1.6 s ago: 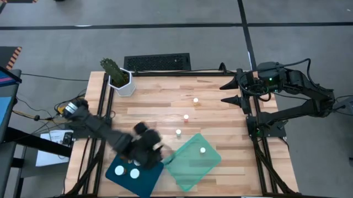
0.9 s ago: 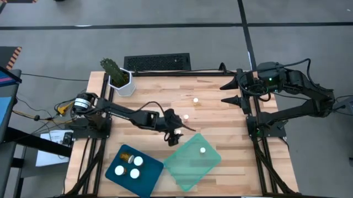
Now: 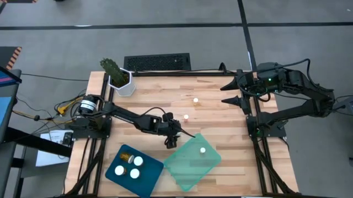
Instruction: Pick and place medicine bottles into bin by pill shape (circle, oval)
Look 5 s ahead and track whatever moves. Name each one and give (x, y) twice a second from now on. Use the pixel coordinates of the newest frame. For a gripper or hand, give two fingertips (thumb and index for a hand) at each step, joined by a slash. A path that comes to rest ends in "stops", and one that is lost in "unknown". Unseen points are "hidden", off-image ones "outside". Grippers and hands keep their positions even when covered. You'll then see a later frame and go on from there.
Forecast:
small white-capped vial: (178, 133) hidden hidden hidden hidden hidden hidden hidden hidden hidden (194, 151)
robot's left gripper: (178, 128)/(179, 136) (179, 129)/(180, 134) (181, 129)/(182, 133) (194, 128)/(195, 133) (196, 142)/(196, 147) (195, 147)/(196, 152) (193, 148)/(193, 152) (194, 149)/(195, 153) (194, 147)/(194, 153) (197, 147)/(197, 157) (192, 121)/(192, 132)

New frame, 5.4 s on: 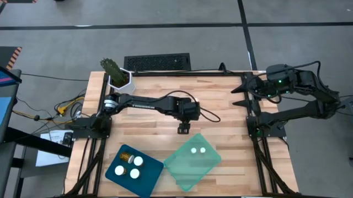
robot's left gripper: (190, 114)/(189, 124) (187, 111)/(187, 121) (188, 115)/(187, 120) (187, 117)/(187, 120) (187, 129)/(188, 134) (183, 154)/(184, 160) (185, 154)/(184, 159) (185, 152)/(185, 157) (186, 152)/(185, 160) (192, 134)/(192, 144) (200, 97)/(200, 105)

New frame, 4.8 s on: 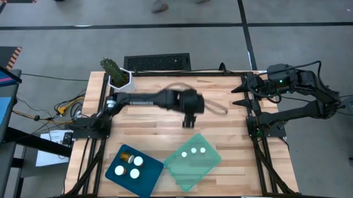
small white-capped vial: hidden (196, 102) (196, 102) (196, 102) (195, 102) hidden hidden hidden hidden hidden (175, 166)
robot's left gripper: (196, 107)/(196, 117) (200, 94)/(199, 102) (197, 96)/(197, 104) (197, 98)/(197, 105) (196, 99)/(196, 103) (197, 102)/(198, 106) (184, 143)/(184, 149) (180, 163)/(180, 169) (183, 163)/(183, 168) (178, 142)/(178, 148) (157, 119)/(157, 125)
robot's right gripper: (232, 104)/(231, 93) (232, 103)/(231, 92) (231, 100)/(231, 89) (231, 99)/(232, 88) (231, 96)/(232, 86) (231, 96)/(232, 86) (231, 97)/(232, 86) (231, 97)/(232, 86) (231, 97)/(232, 86) (230, 94)/(231, 84) (228, 93)/(228, 82)

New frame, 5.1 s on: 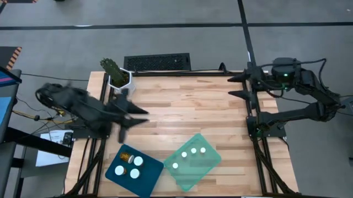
robot's left gripper: (150, 114)/(151, 120) (116, 98)/(116, 103) (116, 109)/(114, 113) (125, 120)/(123, 124) (134, 125)/(132, 129) (135, 122)/(133, 126) (134, 126)/(132, 130) stops
robot's right gripper: (228, 93)/(228, 81) (237, 91)/(236, 80) (221, 104)/(219, 94) (218, 110)/(215, 101) (217, 118)/(214, 110) (225, 116)/(220, 107) (227, 115)/(223, 105) (221, 118)/(219, 110) stops

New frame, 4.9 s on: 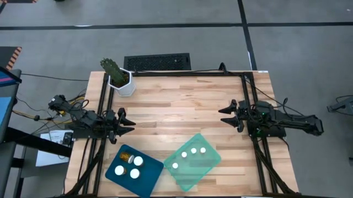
hand on the right: outside outside outside (62, 146)/(68, 146) (70, 132)/(74, 135) (69, 130)/(74, 132) (67, 129)/(73, 131) (59, 135)/(66, 136) (42, 151)/(50, 153) outside outside
hand on the left: outside outside outside outside outside outside outside (10, 157)/(13, 147) (16, 144)/(20, 135) (19, 153)/(18, 143) outside
robot's left gripper: (136, 125)/(135, 129) (136, 125)/(135, 129) (136, 125)/(135, 129) (136, 125)/(135, 129) (136, 125)/(135, 129) (136, 125)/(135, 129) (136, 125)/(135, 129) (136, 125)/(135, 129) (136, 125)/(135, 129) (139, 119)/(138, 123) (139, 111)/(139, 115)

